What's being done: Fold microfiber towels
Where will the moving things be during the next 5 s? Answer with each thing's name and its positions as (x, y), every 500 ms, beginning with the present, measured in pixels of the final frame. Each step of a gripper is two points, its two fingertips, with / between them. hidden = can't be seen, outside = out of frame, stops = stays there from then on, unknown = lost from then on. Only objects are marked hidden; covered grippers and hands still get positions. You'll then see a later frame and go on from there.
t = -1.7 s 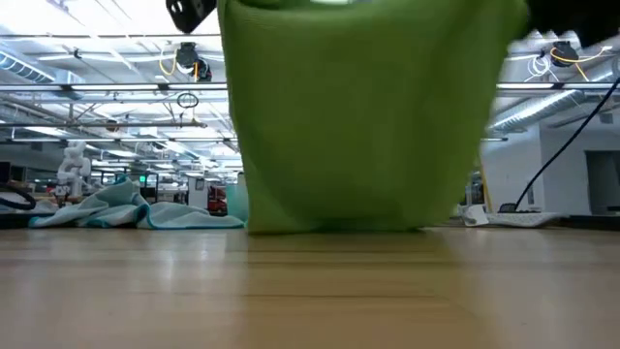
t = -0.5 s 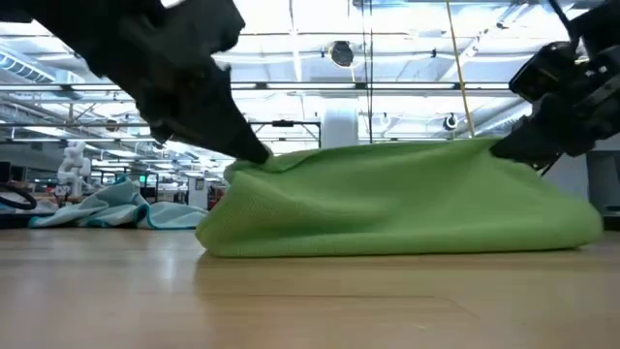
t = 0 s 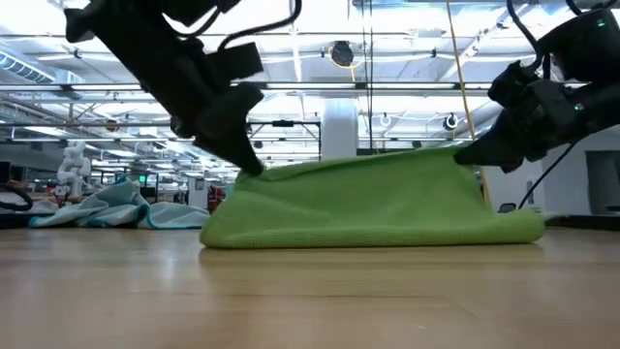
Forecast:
green microfiber towel: (368, 204) (350, 198) (346, 203) (351, 210) (354, 210) (356, 208) (355, 210) (356, 218) (358, 225) (358, 228) (356, 231)
robot's left gripper: (257, 174)/(258, 174) (250, 116)/(250, 116) (249, 156)/(249, 156) (237, 183)/(237, 183) (248, 177)/(248, 177) (253, 171)/(254, 171) (252, 180)/(252, 180) (249, 179)/(252, 179) (251, 165)/(262, 163) (306, 150)/(315, 143) (309, 238)/(315, 237)
robot's right gripper: (459, 167)/(459, 167) (490, 148)/(490, 149) (445, 174)/(445, 174) (449, 169)/(449, 170) (440, 173)/(440, 173) (445, 166)/(445, 166) (440, 180)/(440, 180) (431, 182)/(431, 184) (439, 174)/(437, 179) (453, 137)/(443, 148) (446, 196)/(441, 198)

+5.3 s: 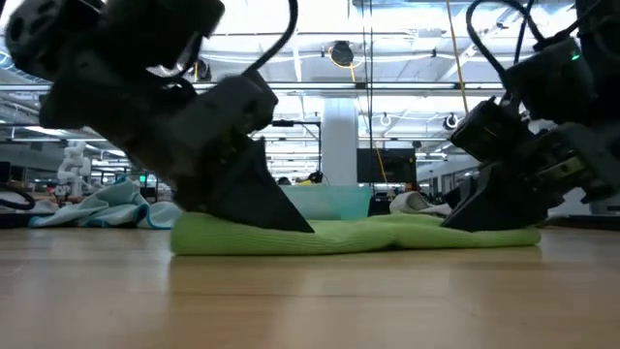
green microfiber towel: (355, 234) (370, 240) (386, 247) stops
robot's left gripper: (293, 258)/(299, 255) (272, 195)/(271, 183) (198, 209)/(207, 205) (173, 224)/(192, 211) (186, 246)/(194, 247) (194, 239)/(200, 245) (213, 238)/(216, 243) (210, 236)/(210, 236) (188, 237)/(189, 238) (217, 221)/(218, 224) (211, 155)/(216, 154)
robot's right gripper: (451, 252)/(451, 252) (538, 214)/(537, 215) (526, 175)/(519, 179) (530, 165)/(491, 184) (463, 107)/(433, 127) (351, 147)/(326, 163) (311, 238)/(293, 238) (311, 275)/(305, 273) (314, 284)/(312, 284) (313, 281)/(311, 280) (306, 215)/(293, 219)

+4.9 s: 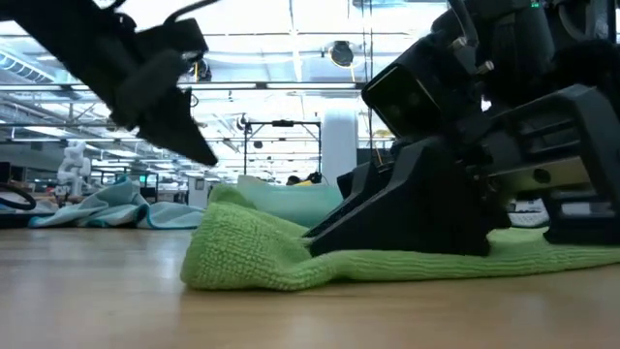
green microfiber towel: (389, 246) (389, 248) (389, 249) (386, 249) (383, 250) (379, 251) (378, 251) (376, 249) (372, 245) stops
robot's left gripper: (211, 164)/(216, 165) (210, 175)/(215, 172) (233, 243)/(239, 243) (301, 112)/(308, 97) (267, 251)/(272, 251) (268, 198)/(271, 193) (339, 113)/(349, 96) (297, 265)/(305, 269) (305, 170)/(306, 169) (341, 128)/(350, 113) (322, 186)/(334, 174)
robot's right gripper: (307, 244)/(298, 245) (348, 116)/(325, 130) (448, 163)/(422, 171) (398, 120)/(386, 127) (402, 233)/(401, 233) (393, 193)/(393, 193) (495, 173)/(495, 173) (522, 257)/(522, 257) (495, 130)/(495, 130) (478, 172)/(478, 172) (479, 188)/(479, 188)

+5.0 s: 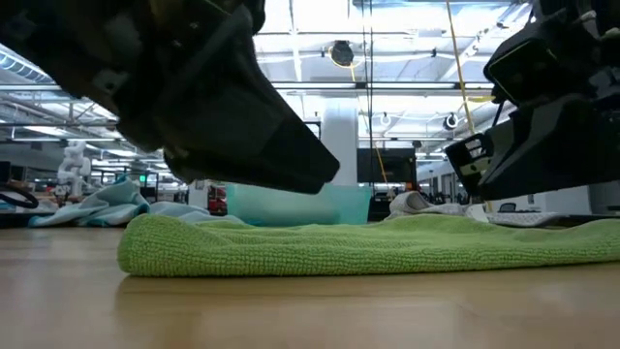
green microfiber towel: (372, 245) (372, 245) (372, 245) (378, 242) (377, 239) (376, 238) (376, 238) (376, 238) (376, 238) (376, 239) (397, 243)
robot's left gripper: (322, 186)/(334, 174) (316, 186)/(322, 181) (330, 211)/(331, 210) (267, 270)/(267, 270) (254, 243)/(255, 245) (285, 168)/(287, 167) (309, 139)/(311, 137) (322, 103)/(324, 99) (356, 139)/(361, 136) (256, 266)/(259, 267) (247, 272)/(249, 274)
robot's right gripper: (479, 188)/(479, 188) (468, 193)/(467, 193) (482, 228)/(482, 228) (490, 239)/(490, 239) (491, 186)/(491, 186) (486, 200)/(486, 201) (489, 205)/(489, 205) (474, 206)/(474, 207) (474, 218)/(474, 218) (478, 248)/(477, 248) (512, 245)/(511, 246)

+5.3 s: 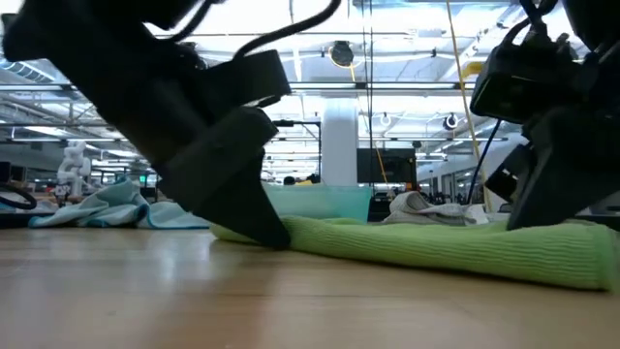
green microfiber towel: (428, 246) (434, 246) (440, 245) (465, 244) (469, 245) (469, 245) (469, 245) (469, 245) (470, 246) (469, 236) (465, 209)
robot's left gripper: (270, 257)/(272, 259) (298, 148)/(299, 147) (377, 131)/(381, 129) (320, 251)/(323, 253) (343, 204)/(345, 205) (397, 71)/(402, 68) (398, 101)/(419, 94) (434, 183)/(435, 214) (455, 235)/(453, 282) (455, 232)/(456, 234) (465, 118)/(467, 118)
robot's right gripper: (513, 226)/(513, 227) (536, 183)/(536, 183) (575, 253)/(575, 253) outside (609, 174)/(608, 174) (613, 195)/(612, 195) (611, 189)/(611, 189) (612, 187)/(611, 187) (612, 186)/(610, 186) outside outside/(592, 173)

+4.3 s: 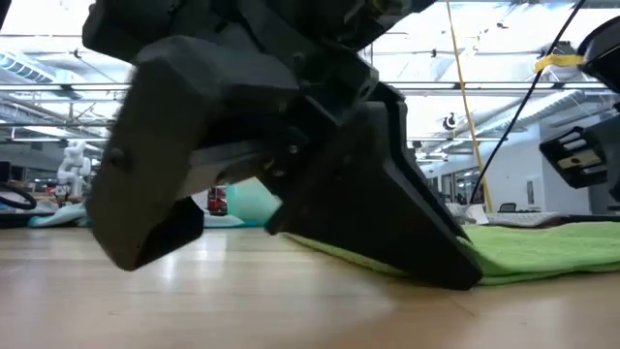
green microfiber towel: (471, 246) (466, 220) (462, 193) (462, 184) (469, 178) (481, 142) (467, 150) (466, 202) (463, 220) (463, 227) (463, 235)
robot's left gripper: (459, 269)/(459, 281) (464, 165)/(465, 166) (455, 85)/(456, 84) (451, 73)/(452, 72) (439, 77)/(440, 77) outside (383, 22)/(385, 21) (367, 123)/(369, 123) (354, 156)/(355, 156) (357, 174)/(363, 174) (368, 153)/(386, 150)
robot's right gripper: outside outside outside/(581, 180) outside/(557, 227) (601, 240)/(599, 240) outside outside (528, 169)/(526, 170) (505, 200)/(503, 200) (507, 210)/(496, 212) (508, 154)/(490, 163)

